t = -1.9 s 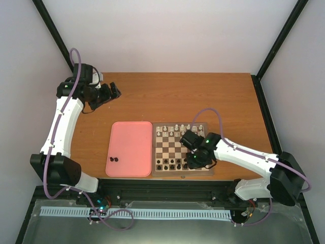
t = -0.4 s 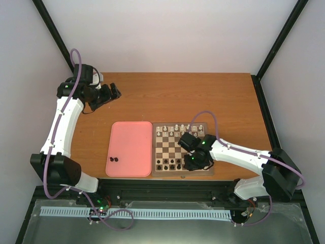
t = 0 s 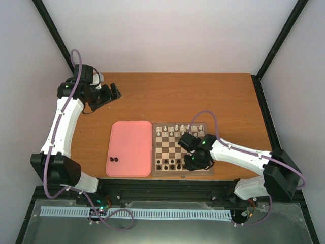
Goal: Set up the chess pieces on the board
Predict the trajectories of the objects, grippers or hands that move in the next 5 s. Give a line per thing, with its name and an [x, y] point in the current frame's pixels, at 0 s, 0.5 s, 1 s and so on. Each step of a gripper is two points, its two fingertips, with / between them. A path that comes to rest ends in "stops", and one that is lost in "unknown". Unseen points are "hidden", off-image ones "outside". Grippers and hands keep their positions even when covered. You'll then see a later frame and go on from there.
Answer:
robot's right gripper: [190, 167]/[195, 166] [181, 150]/[189, 148] [127, 146]/[134, 141] [114, 161]/[120, 154] [115, 165]/[120, 158] [114, 163]/[118, 159] [114, 163]/[117, 159] [117, 159]/[118, 158] [157, 140]/[158, 139] [200, 161]/[201, 161] [200, 167]/[201, 167]

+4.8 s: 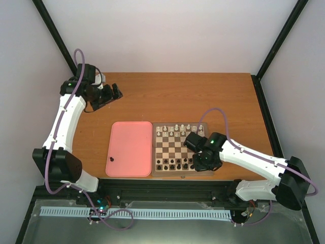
robot's right gripper: [202, 167]/[204, 167] [198, 168]/[200, 168] [199, 167]/[200, 167] [198, 167]/[200, 167] [197, 166]/[201, 166] [185, 147]/[193, 146] [125, 141]/[134, 136] [111, 162]/[117, 154] [108, 161]/[113, 155] [111, 159]/[113, 156] [113, 156]/[114, 155]

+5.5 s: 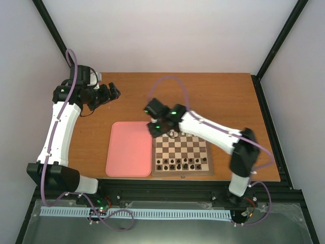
robot's right gripper: [154, 131]/[155, 130] [201, 157]/[202, 157] [206, 166]/[207, 166] [204, 164]/[205, 164] [203, 164]/[207, 164] [202, 163]/[209, 164] [204, 165]/[208, 165] [201, 165]/[206, 165] [204, 166]/[209, 166] [202, 164]/[210, 165] [183, 134]/[203, 134]

